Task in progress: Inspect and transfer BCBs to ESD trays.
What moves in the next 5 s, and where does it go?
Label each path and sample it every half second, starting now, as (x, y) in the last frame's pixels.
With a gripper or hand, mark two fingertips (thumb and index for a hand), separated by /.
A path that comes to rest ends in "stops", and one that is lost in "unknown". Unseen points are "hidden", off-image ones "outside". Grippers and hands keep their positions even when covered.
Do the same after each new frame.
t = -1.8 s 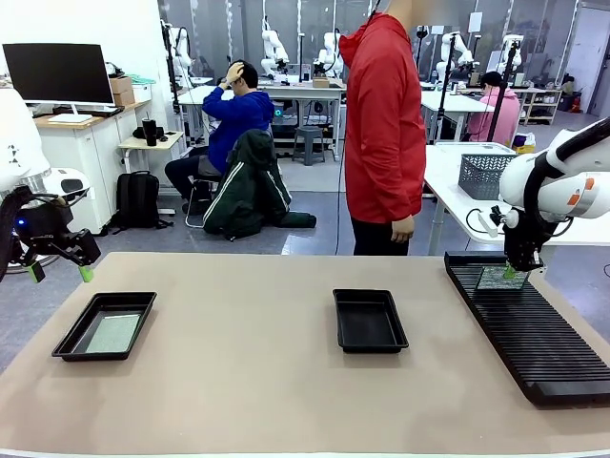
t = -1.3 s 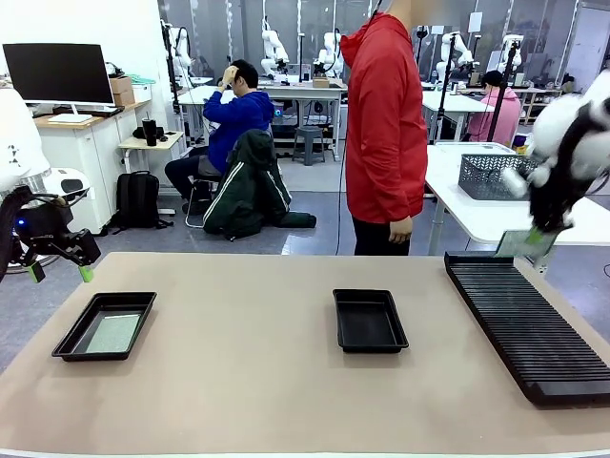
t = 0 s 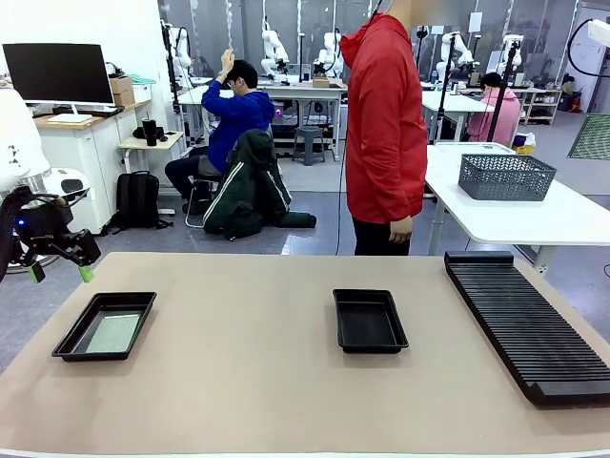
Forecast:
green circuit board: (602, 137) (580, 142) (508, 169) (417, 231) (376, 280) (365, 297) (362, 307) (362, 314) (362, 314) (363, 315) (366, 323)
robot's right gripper: outside (601, 139)/(602, 139) (509, 166)/(509, 166) (414, 234)/(413, 234) (379, 276)/(378, 276) (366, 297)/(366, 296) (363, 306)/(362, 306) (365, 313)/(364, 312) (365, 312)/(364, 312) (367, 314)/(362, 311) (381, 321)/(362, 309)

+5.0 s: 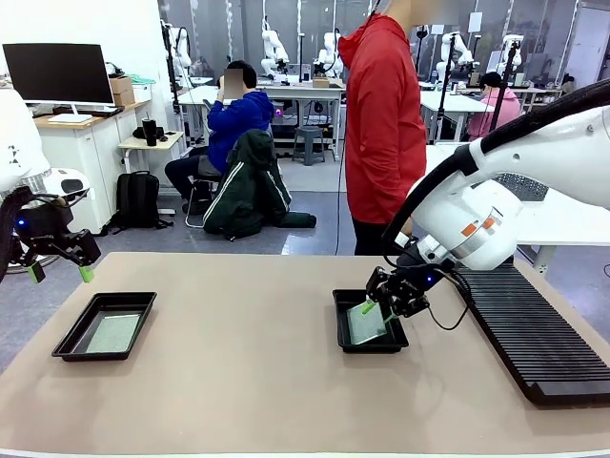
robot's left gripper: (88, 281)/(44, 280) (88, 281)/(44, 280) (88, 281)/(44, 280) (88, 281)/(44, 280) (88, 281)/(44, 280) (88, 281)/(44, 280) (159, 266)/(114, 266) (297, 284)/(251, 286) (359, 294)/(317, 295) (368, 308)/(329, 307) (364, 312)/(327, 311)
robot's right gripper: (381, 321)/(362, 309) (415, 308)/(377, 296) (432, 296)/(389, 289) (432, 297)/(390, 290) (432, 297)/(390, 290) (432, 297)/(390, 290) (453, 293)/(412, 280) (516, 299)/(480, 276) (523, 304)/(489, 281) stops

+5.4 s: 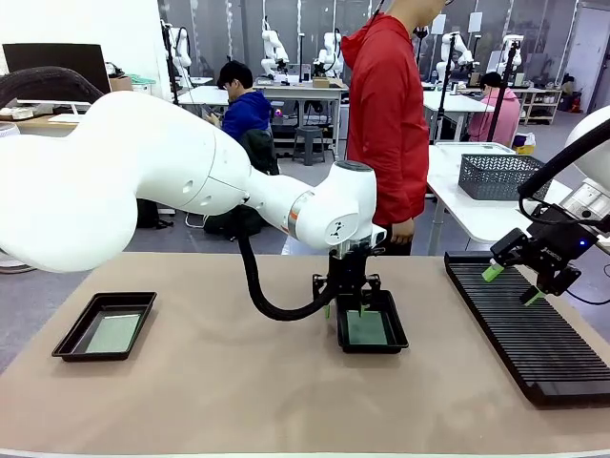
green circuit board: (366, 327) (366, 327) (366, 327) (366, 327) (367, 327) (364, 324) (341, 318) (294, 314) (247, 310) (224, 317) (207, 326)
black plastic tray: (369, 321) (369, 321) (369, 321) (369, 322) (370, 321) (367, 318) (342, 313) (291, 308) (240, 303) (216, 310) (200, 319)
robot's left gripper: (359, 314)/(331, 313) (348, 316)/(332, 315) (339, 316)/(337, 316) (339, 317)/(338, 317) (341, 317)/(339, 317) (342, 310)/(341, 310) (328, 304)/(327, 304) (284, 293)/(283, 293) (220, 294)/(219, 294) (180, 302)/(179, 302) (170, 314)/(169, 314)

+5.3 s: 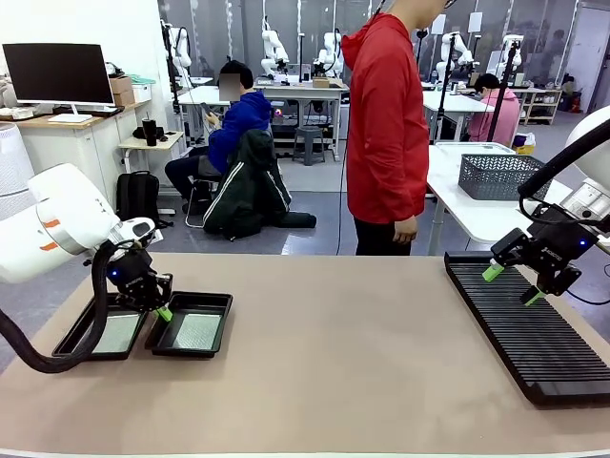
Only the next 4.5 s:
human hand: (415, 235)/(409, 240) (415, 235)/(409, 240) (415, 234)/(409, 239) (416, 233)/(410, 239) (417, 228)/(411, 234) (419, 221)/(413, 227) (416, 219)/(410, 225) (418, 219)/(413, 224) (417, 219)/(411, 225) (413, 219)/(407, 225)
robot's left gripper: (168, 318)/(167, 319) (167, 321)/(166, 322) (167, 321)/(166, 322) (168, 321)/(165, 322) (177, 316)/(159, 322) (181, 299)/(143, 307) (175, 287)/(132, 289) (173, 281)/(129, 281) stops

